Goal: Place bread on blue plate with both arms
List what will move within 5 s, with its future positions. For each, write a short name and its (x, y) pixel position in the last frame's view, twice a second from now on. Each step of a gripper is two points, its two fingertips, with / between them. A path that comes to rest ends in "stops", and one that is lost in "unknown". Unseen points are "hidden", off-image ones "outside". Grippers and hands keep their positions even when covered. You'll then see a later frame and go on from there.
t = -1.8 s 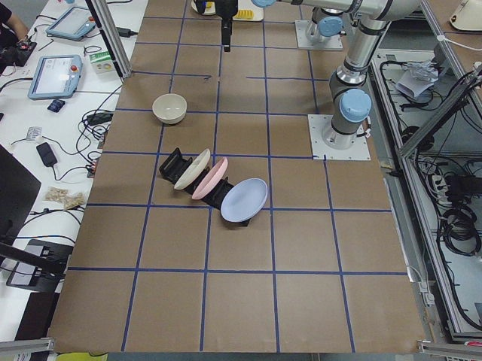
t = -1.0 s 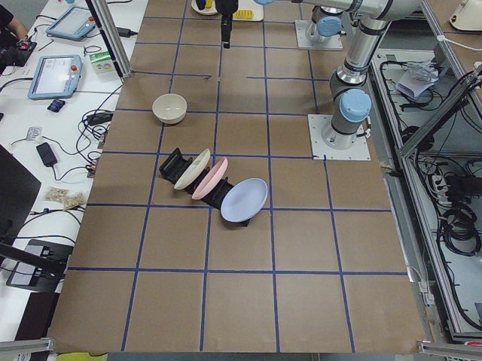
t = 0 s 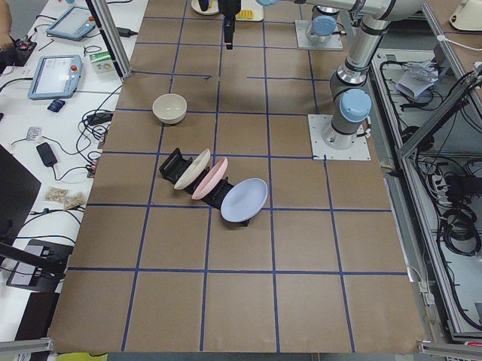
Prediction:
yellow ridged bread: (240, 14) (240, 14) (240, 14) (240, 14) (240, 14) (240, 14) (240, 14) (240, 14) (240, 14) (239, 9) (238, 2)
robot's left gripper: (230, 50)/(232, 35) (230, 51)/(232, 35) (231, 73)/(232, 56) (240, 140)/(240, 120) (254, 198)/(250, 176) (256, 211)/(247, 191) (253, 210)/(238, 193) (261, 212)/(245, 195) (259, 212)/(248, 199) (253, 206)/(253, 205) (250, 207)/(250, 207)
robot's right gripper: outside outside outside outside (238, 5)/outside (237, 10)/(236, 1) (237, 14)/(237, 5) (237, 17)/(237, 10) (238, 19)/(238, 12) (239, 17)/(239, 15) (235, 5)/(235, 4)

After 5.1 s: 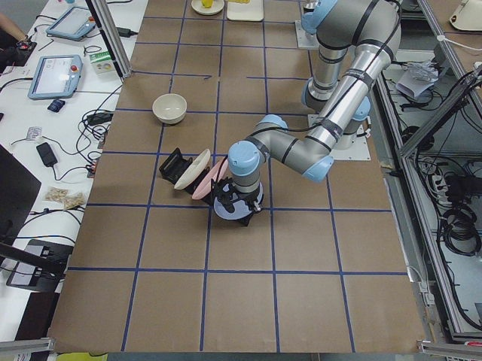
blue plate: (238, 199) (238, 199) (238, 199) (238, 199) (238, 199) (238, 199) (238, 197) (237, 196) (238, 194) (243, 187) (263, 161)
robot's left gripper: (251, 208)/(249, 206) (250, 206)/(244, 200) (252, 206)/(246, 200) (254, 206)/(247, 201) (256, 208)/(248, 202) (258, 209)/(249, 202) (256, 210)/(249, 204) (254, 208)/(252, 207) (252, 207)/(252, 207) (258, 201)/(258, 201) (282, 173)/(282, 173)

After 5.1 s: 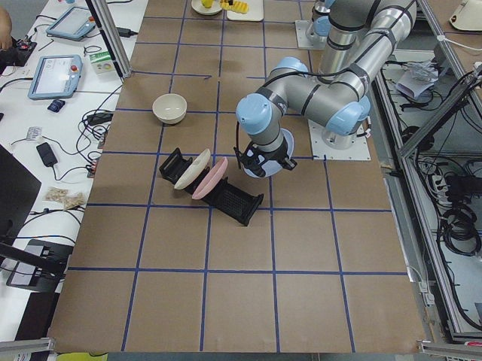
blue plate: (268, 153) (251, 115) (234, 78) (233, 74) stops
yellow ridged bread: (234, 7) (233, 6) (231, 5) (229, 10) (227, 19) (224, 35) (227, 52) (229, 69) (228, 73) stops
robot's left gripper: (285, 164)/(285, 164) (272, 120)/(272, 120) (238, 92)/(238, 92) (231, 84)/(231, 84) (229, 84)/(229, 84) (219, 86)/(220, 75) (226, 81)/(229, 66) (238, 58)/(241, 43) (235, 58)/(237, 43) (229, 57)/(231, 42) (226, 55)/(229, 40)
robot's right gripper: (231, 9)/(232, 8) (230, 6)/(230, 5) (228, 7)/(228, 6) (226, 12)/(227, 11) (225, 21)/(225, 20) (223, 36)/(223, 35) (224, 54)/(225, 53) (227, 70)/(227, 69) (228, 75)/(228, 68) (225, 69)/(226, 59) (222, 35)/(224, 26)

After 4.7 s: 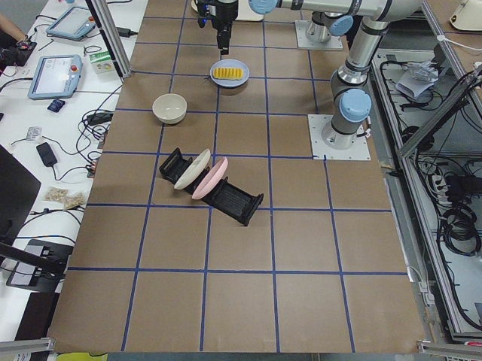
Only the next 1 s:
robot's right gripper: (223, 59)/(225, 49) (223, 20)/(226, 11) outside

